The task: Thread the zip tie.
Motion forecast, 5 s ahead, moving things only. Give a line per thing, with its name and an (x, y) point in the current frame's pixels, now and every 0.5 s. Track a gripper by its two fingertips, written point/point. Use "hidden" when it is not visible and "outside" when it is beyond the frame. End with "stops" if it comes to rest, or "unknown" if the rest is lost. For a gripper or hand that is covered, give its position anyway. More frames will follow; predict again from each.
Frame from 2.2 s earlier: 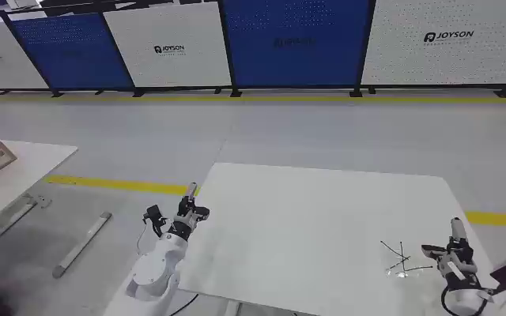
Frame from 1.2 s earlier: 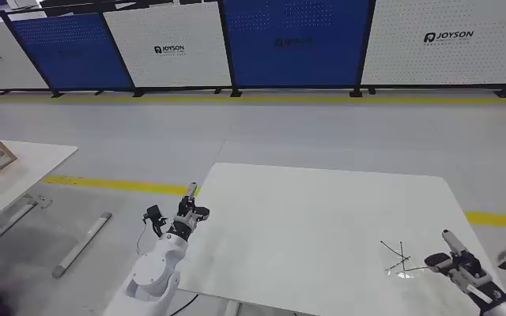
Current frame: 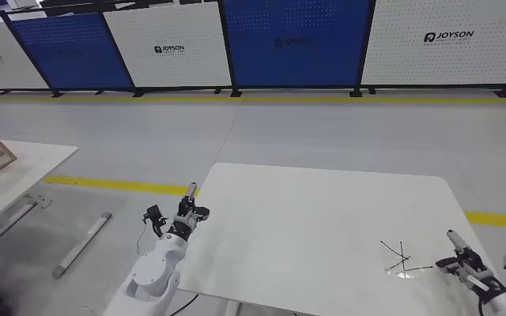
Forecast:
black zip tie: (416, 269) (416, 269) (416, 269) (416, 269) (416, 269) (416, 269) (418, 266) (419, 261) (414, 256) (401, 251) (398, 247)
robot's right gripper: (450, 231)/(441, 260) (446, 243)/(440, 268) (439, 245)/(434, 270) (431, 249)/(431, 269) (430, 255)/(430, 268) (427, 257)/(428, 268) (430, 261)/(430, 261) (437, 257)/(437, 257) (434, 251)/(434, 251) (420, 248)/(420, 248) (414, 242)/(414, 242)

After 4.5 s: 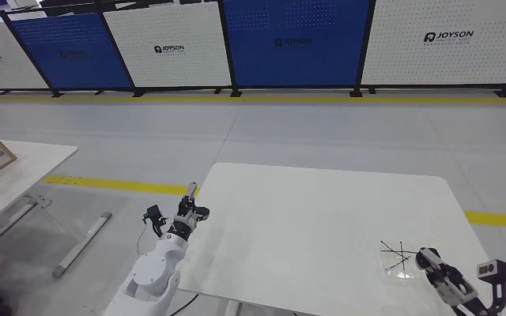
black zip tie: (401, 251) (398, 247) (394, 243) (381, 241) (356, 240) (341, 239) (334, 235) (332, 234) (323, 231) (311, 228) (309, 228)
robot's left gripper: (203, 208)/(193, 181) (203, 208)/(193, 181) (243, 220)/(246, 197) (253, 227)/(259, 205) (276, 243)/(278, 221) (280, 246)/(278, 221) (287, 249)/(285, 225) (297, 239)/(305, 217) (304, 240)/(305, 215) (307, 235)/(309, 211) (307, 233)/(310, 211)
robot's right gripper: (420, 248)/(420, 248) (414, 242)/(414, 242) (414, 242)/(414, 242) (411, 241)/(411, 241) (363, 240)/(363, 240) (356, 235)/(356, 235) (350, 232)/(350, 232) (351, 232)/(350, 232) (327, 224)/(327, 224) stops

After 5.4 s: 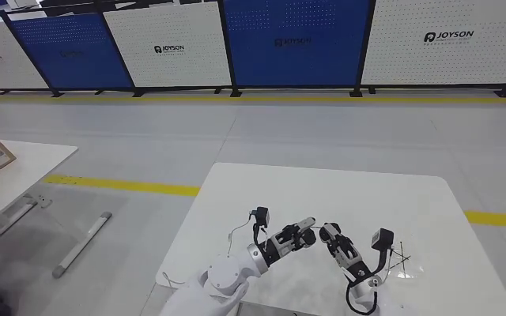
black zip tie: (308, 228) (308, 227) (308, 227) (308, 227) (308, 226) (308, 225) (303, 227) (303, 227) (299, 219) (294, 210) (289, 201)
robot's left gripper: (312, 231)/(313, 216) (314, 226)/(315, 219) (313, 222)/(313, 222) (310, 229)/(313, 215) (313, 222)/(313, 221) (309, 220)/(309, 219) (305, 223)/(305, 222) (305, 223)/(305, 222) (305, 218)/(305, 217) (292, 199)/(292, 198) (292, 198)/(292, 198)
robot's right gripper: (324, 223)/(324, 223) (324, 223)/(324, 223) (324, 223)/(324, 223) (324, 224)/(324, 224) (324, 224)/(324, 224) (342, 218)/(334, 229) (378, 221)/(351, 238) (399, 224)/(370, 245) (409, 225)/(381, 248) stops

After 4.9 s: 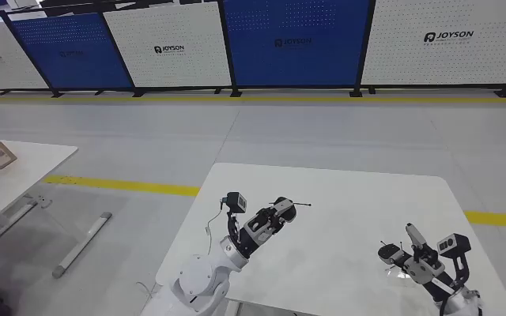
black zip tie: (290, 203) (285, 195) (281, 192) (285, 199) (287, 206) (286, 205) (281, 201) (287, 207) (295, 218) (300, 226) (307, 233)
robot's left gripper: (292, 198)/(292, 198) (290, 194)/(290, 194) (281, 187)/(280, 187) (287, 195)/(287, 195) (290, 201)/(290, 201) (290, 201)/(290, 201) (281, 192)/(281, 192) (289, 201)/(289, 201) (299, 213)/(299, 213) (307, 235)/(307, 235) (310, 229)/(310, 229)

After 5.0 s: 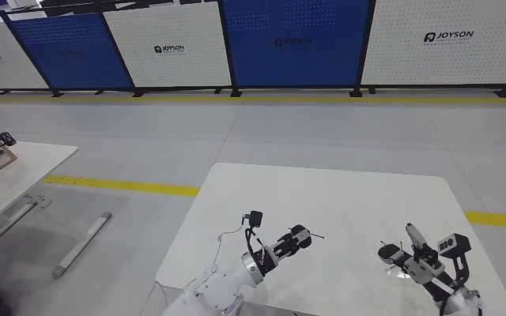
robot's right gripper: (409, 225)/(381, 248) (409, 225)/(381, 248) (398, 220)/(397, 246) (394, 222)/(398, 245) (386, 238)/(404, 252) (393, 244)/(428, 259) (393, 242)/(433, 257) (381, 243)/(426, 254) (383, 248)/(427, 255) (389, 253)/(416, 257) (392, 256)/(412, 260)

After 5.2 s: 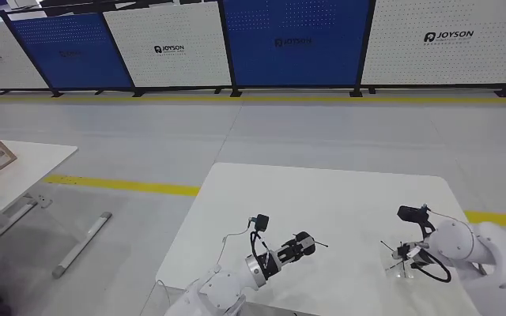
black zip tie: (311, 240) (311, 240) (311, 240) (311, 240) (311, 240) (311, 240) (311, 240) (310, 229) (309, 228) (306, 224) (304, 221)
black zip tie: (403, 259) (403, 259) (403, 259) (405, 255) (407, 250) (409, 243) (410, 243) (405, 241) (392, 239) (381, 238) (374, 235)
robot's left gripper: (315, 237)/(315, 237) (315, 237)/(315, 237) (315, 237)/(315, 237) (315, 237)/(315, 237) (315, 237)/(315, 237) (315, 237)/(315, 237) (315, 237)/(315, 237) (314, 226)/(314, 226) (314, 226)/(314, 226) (307, 216)/(307, 216) (307, 216)/(307, 216)
robot's right gripper: (391, 256)/(411, 260) (394, 257)/(405, 259) (397, 258)/(402, 259) (401, 256)/(401, 256) (405, 251)/(405, 252) (406, 241)/(406, 241) (408, 239)/(408, 239) (407, 238)/(407, 238) (380, 233)/(380, 234) (381, 233)/(381, 233) (368, 227)/(369, 227)

